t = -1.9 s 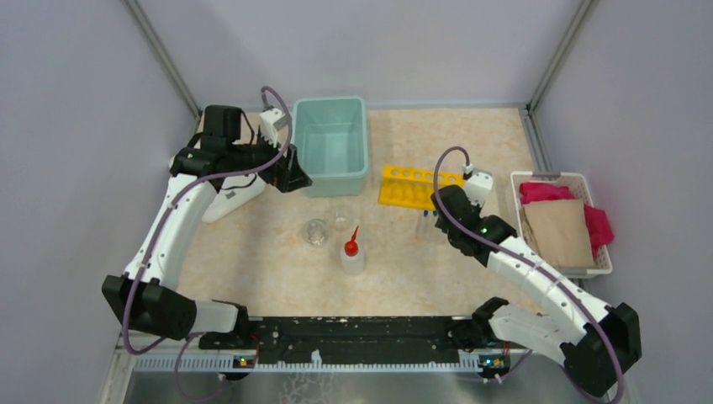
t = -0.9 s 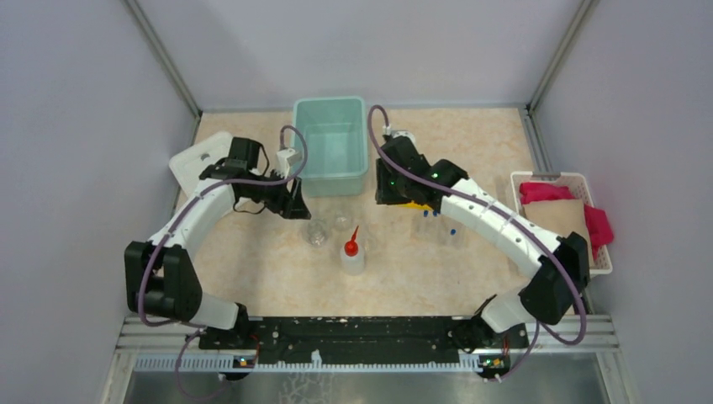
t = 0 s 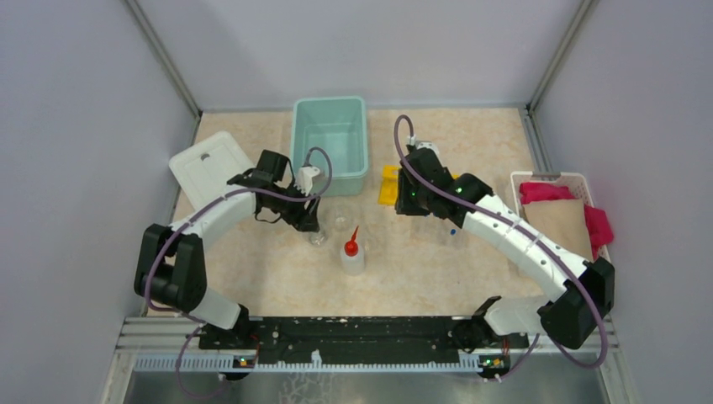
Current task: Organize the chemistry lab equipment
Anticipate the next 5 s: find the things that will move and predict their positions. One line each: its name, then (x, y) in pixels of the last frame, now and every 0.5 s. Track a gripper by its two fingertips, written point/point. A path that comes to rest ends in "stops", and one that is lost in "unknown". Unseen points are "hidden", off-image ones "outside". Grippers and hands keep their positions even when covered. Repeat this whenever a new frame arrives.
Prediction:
clear glass flask: (316, 234) (316, 234) (311, 238) (302, 206) (306, 159) (323, 136) stops
robot's left gripper: (309, 220)/(319, 229) (314, 219)/(319, 223) (310, 224)/(314, 229) (303, 213)/(307, 218) (307, 144)/(312, 150) (319, 128)/(323, 133) (320, 128)/(325, 133) (320, 125)/(327, 132) (312, 114)/(332, 131) (277, 109)/(301, 122) (275, 152)/(295, 158)
robot's right gripper: (398, 205)/(406, 205) (400, 207)/(407, 207) (401, 208)/(407, 208) (404, 206)/(409, 206) (406, 205)/(411, 205) (409, 201)/(414, 201) (407, 202)/(412, 202) (407, 202)/(412, 202) (409, 203)/(414, 204) (368, 194)/(376, 194) (347, 206)/(355, 204)

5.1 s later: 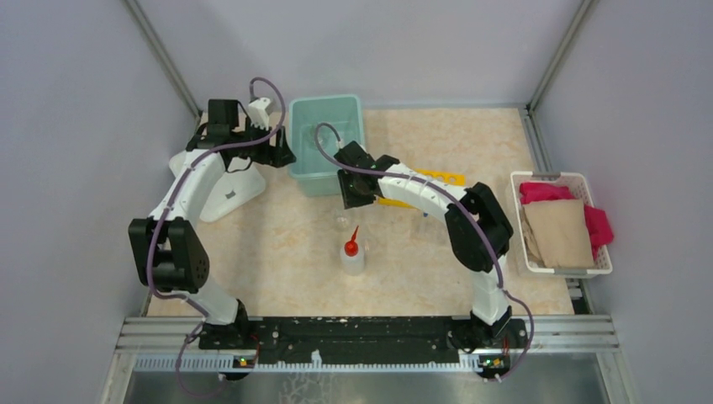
small clear beaker: (342, 217) (343, 218) (343, 213) (342, 187) (343, 143) (347, 149) stops
teal plastic bin: (328, 145) (329, 145) (329, 145) (329, 145) (329, 147) (330, 152) (331, 155) (333, 157) (335, 157) stops
robot's left gripper: (276, 153)/(295, 158) (280, 163)/(296, 167) (285, 164)/(299, 167) (289, 164)/(300, 167) (291, 165)/(300, 168) (293, 173)/(309, 180) (287, 169)/(306, 176) (275, 163)/(297, 169) (271, 162)/(294, 168) (270, 159)/(292, 166) (266, 160)/(289, 166)
robot's right gripper: (346, 207)/(354, 205) (346, 207)/(350, 206) (347, 207)/(348, 207) (342, 170)/(342, 170) (351, 129)/(352, 129) (357, 166)/(358, 166) (354, 181)/(354, 181) (357, 180)/(357, 180) (349, 178)/(366, 175) (337, 154)/(367, 148) (342, 214)/(374, 201)

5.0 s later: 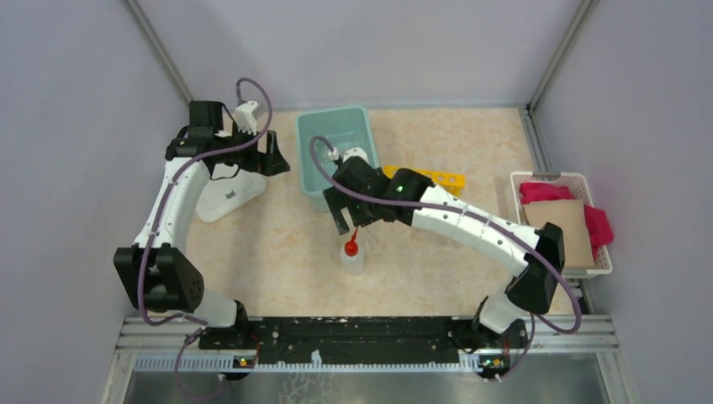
wash bottle with red nozzle: (352, 256) (352, 256) (352, 257) (340, 213) (351, 144) hidden hidden (349, 172) stops
robot's left gripper: (266, 160)/(289, 167) (266, 164)/(288, 171) (265, 165)/(288, 172) (260, 157)/(283, 166) (264, 165)/(287, 170) (263, 165)/(285, 169) (261, 166)/(283, 170) (260, 169)/(282, 172) (259, 171)/(280, 174) (258, 171)/(279, 173) (247, 171)/(270, 173)
robot's right gripper: (342, 222)/(374, 207) (337, 243)/(362, 230) (342, 250)/(354, 243) (326, 188)/(336, 184) (351, 124)/(361, 122) (340, 130)/(349, 128) (334, 137)/(353, 132) (335, 154)/(365, 146) (366, 246)/(389, 234) (367, 243)/(383, 233) (366, 230)/(366, 230)

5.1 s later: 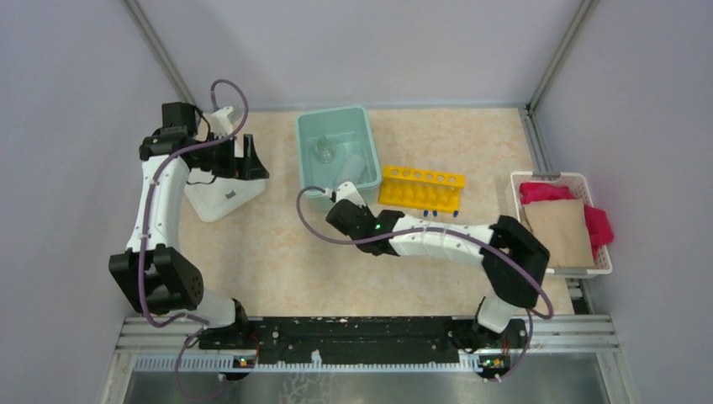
white bin lid: (217, 176) (217, 176) (218, 176) (220, 176) (221, 177) (224, 181) (233, 172) (238, 131) (259, 89) (290, 73) (284, 76)
robot's left gripper: (244, 172)/(268, 174) (231, 180)/(255, 186) (230, 196)/(251, 202) (234, 202)/(245, 206) (236, 208)/(236, 208) (234, 204)/(234, 204) (241, 178)/(241, 178) (243, 139)/(243, 139) (273, 84)/(273, 84) (289, 71)/(289, 71) (284, 64)/(284, 64)
robot's right gripper: (364, 228)/(364, 228) (362, 143)/(363, 143) (340, 162)/(350, 159) (329, 154)/(356, 147) (334, 160)/(362, 152) (337, 164)/(366, 154) (333, 179)/(362, 160) (334, 185)/(362, 166) (354, 166)/(387, 153) (314, 189)/(345, 163) (269, 147)/(305, 129)

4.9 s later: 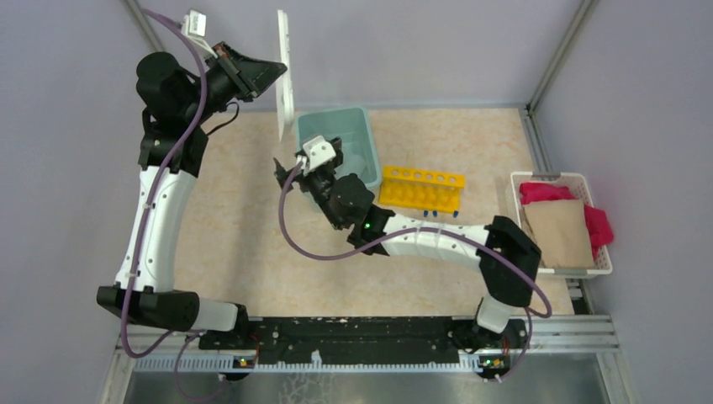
white bin lid: (284, 76) (283, 75) (299, 87) (311, 120) (319, 154) (320, 163) (320, 166) (320, 166) (320, 166) (319, 165) (321, 158)
robot's left gripper: (284, 64)/(284, 64) (282, 63)/(282, 63) (244, 62)/(263, 57) (218, 88)/(241, 81) (228, 123)/(251, 117) (227, 129)/(250, 126) (223, 147)/(248, 145) (225, 179)/(250, 177) (234, 195)/(256, 196) (246, 199)/(265, 201) (254, 175)/(273, 176)
robot's right gripper: (275, 158)/(310, 137) (276, 128)/(288, 122) (318, 122)/(321, 120) (325, 155)/(326, 152) (330, 174)/(331, 161) (334, 197)/(336, 168) (342, 199)/(352, 168) (352, 111)/(377, 96) (351, 136)/(369, 129) (357, 135)/(374, 131) (361, 136)/(381, 132)

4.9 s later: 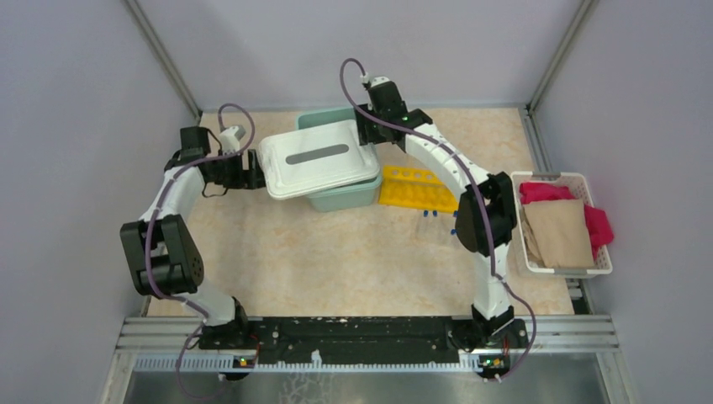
white bin lid: (319, 158) (329, 155) (333, 153) (333, 153) (333, 153) (334, 150) (336, 146) (334, 147) (333, 147) (330, 147) (336, 146)
robot's left gripper: (252, 182)/(271, 183) (260, 162)/(278, 161) (240, 139)/(261, 137) (265, 175)/(283, 182) (273, 191)/(292, 200) (265, 179)/(286, 188) (260, 167)/(283, 175) (246, 159)/(270, 165) (251, 169)/(274, 173) (258, 163)/(281, 166) (267, 143)/(289, 146)
robot's right gripper: (360, 138)/(379, 134) (361, 126)/(383, 123) (365, 132)/(385, 129) (367, 136)/(385, 134) (373, 142)/(386, 141) (379, 154)/(390, 153) (375, 165)/(386, 164) (358, 162)/(379, 159) (357, 99)/(378, 98) (354, 127)/(374, 127) (365, 139)/(382, 139)

